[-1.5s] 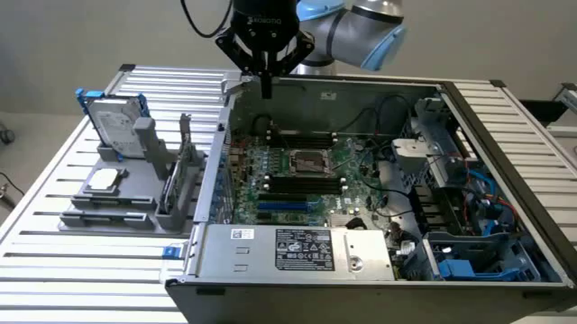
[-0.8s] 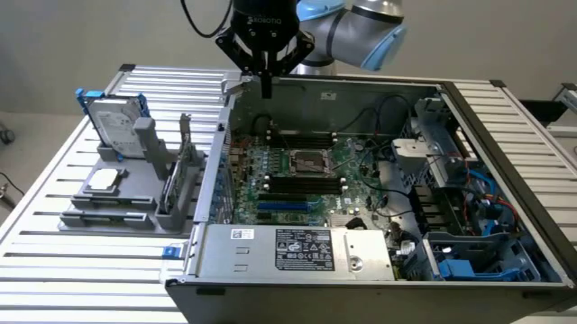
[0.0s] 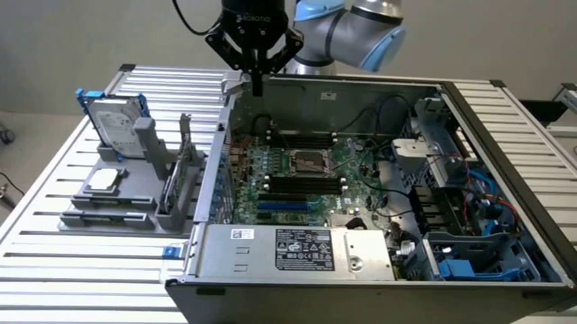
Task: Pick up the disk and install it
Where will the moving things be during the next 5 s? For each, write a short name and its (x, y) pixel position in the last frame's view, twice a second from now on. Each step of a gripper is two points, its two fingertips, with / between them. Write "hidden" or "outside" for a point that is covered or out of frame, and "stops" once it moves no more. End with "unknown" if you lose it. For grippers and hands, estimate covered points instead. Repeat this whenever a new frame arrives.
gripper: (259, 95)/(258, 95) (244, 91)/(244, 91) (230, 87)/(230, 87) (216, 83)/(216, 83) (202, 80)/(202, 80) (189, 78)/(189, 78) (175, 76)/(175, 76) (162, 74)/(162, 74) (149, 73)/(149, 73) (135, 73)/(135, 73) (121, 72)/(120, 72)

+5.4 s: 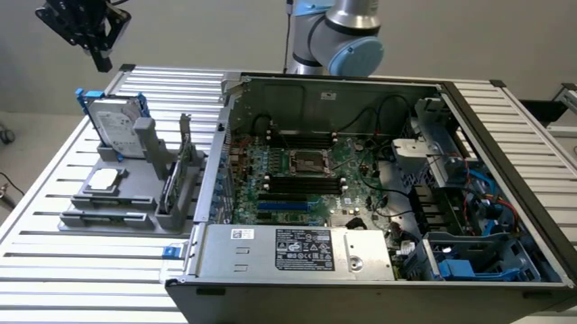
gripper: (109, 72)/(109, 72) (103, 72)/(102, 72) (103, 72)/(102, 72) (103, 72)/(102, 72) (101, 72)/(101, 72) (96, 71)/(95, 71) stops

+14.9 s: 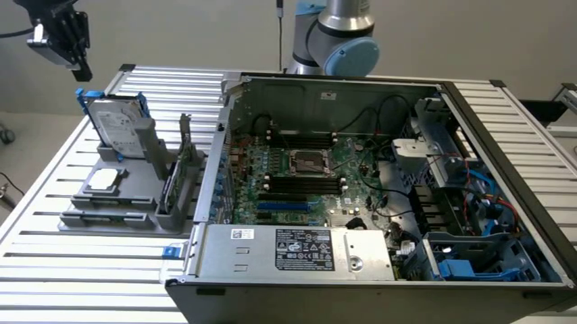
gripper: (87, 81)/(87, 82) (90, 78)/(85, 85) (93, 75)/(84, 87) (96, 78)/(86, 92) (98, 83)/(88, 96) (99, 87)/(90, 101) (101, 92)/(92, 106) (103, 97)/(94, 111) (106, 101)/(97, 115) (108, 104)/(98, 118) (109, 106)/(100, 120)

